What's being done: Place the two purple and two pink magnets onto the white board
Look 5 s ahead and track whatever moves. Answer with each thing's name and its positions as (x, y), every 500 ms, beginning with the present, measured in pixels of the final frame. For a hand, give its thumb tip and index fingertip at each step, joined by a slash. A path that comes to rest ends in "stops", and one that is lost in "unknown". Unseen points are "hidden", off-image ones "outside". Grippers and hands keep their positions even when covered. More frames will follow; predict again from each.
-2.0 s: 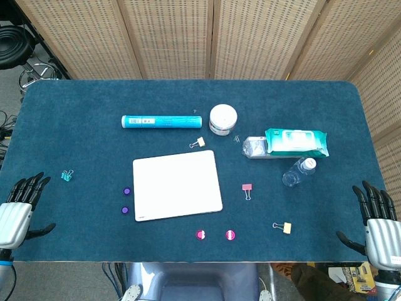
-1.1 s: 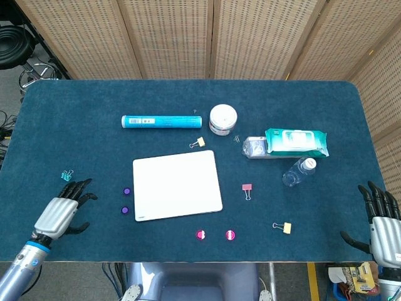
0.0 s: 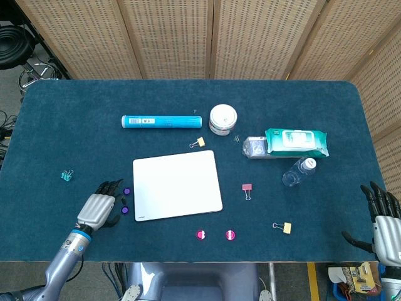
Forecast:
purple magnet: (125, 210) (125, 210) (125, 210) (125, 209) (124, 206) (137, 196) (147, 197) (151, 198) stops
left robot hand: (120, 216)/(125, 204) (122, 215)/(127, 204) (123, 216)/(127, 206) (123, 214)/(127, 205) (123, 211)/(127, 201) (135, 201)/(140, 191) (146, 202)/(151, 193) (144, 204)/(152, 185) (125, 196)/(131, 182) (126, 197)/(132, 184) (128, 196)/(132, 186)

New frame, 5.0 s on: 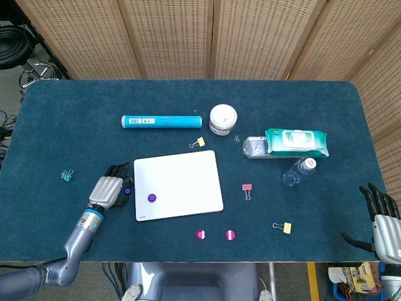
purple magnet: (127, 191) (126, 190) (125, 187) (133, 182) (145, 180) stops
left robot hand: (128, 196)/(132, 186) (127, 195)/(130, 185) (126, 192)/(129, 183) (134, 187)/(138, 178) (146, 185)/(151, 173) (143, 187)/(150, 160) (116, 189)/(117, 150) (83, 201)/(78, 156) (70, 208)/(60, 159) (65, 207)/(53, 158) (63, 207)/(51, 157)
right robot hand: (341, 233)/(360, 187) (342, 233)/(360, 187) (342, 233)/(360, 187) (342, 233)/(361, 187) (343, 233)/(362, 187) (343, 232)/(361, 186) (339, 233)/(354, 187) (317, 235)/(319, 194) (260, 237)/(251, 208) (223, 243)/(212, 219) (226, 242)/(217, 222)

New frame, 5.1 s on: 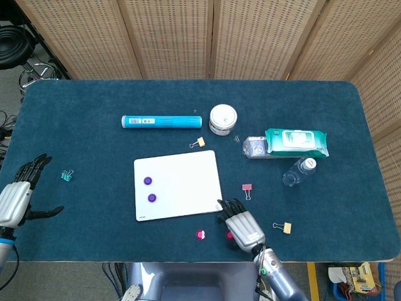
pink magnet: (230, 235) (230, 235) (230, 235) (230, 235) (232, 237) (229, 234) (209, 210) (195, 199) (191, 198) stops
right robot hand: (229, 242)/(220, 223) (229, 242)/(222, 224) (230, 241)/(224, 227) (231, 241)/(226, 229) (232, 243)/(229, 232) (230, 240)/(226, 229) (209, 215)/(206, 204) (194, 205)/(192, 194) (191, 205)/(187, 192) (192, 206)/(183, 186) (202, 243)/(190, 219)

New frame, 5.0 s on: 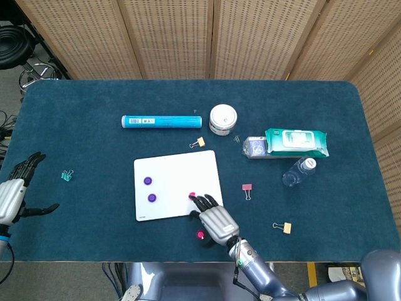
pink magnet: (200, 235) (200, 235) (199, 234) (199, 234) (195, 230) (191, 204) (189, 185) (191, 177) (193, 178) stops
right robot hand: (202, 243)/(190, 219) (197, 240)/(190, 225) (201, 240)/(195, 228) (201, 239)/(196, 228) (198, 236)/(194, 224) (192, 210)/(189, 199) (190, 190)/(187, 179) (191, 182)/(190, 172) (193, 183)/(192, 173) (193, 185)/(191, 171) (190, 190)/(187, 167)

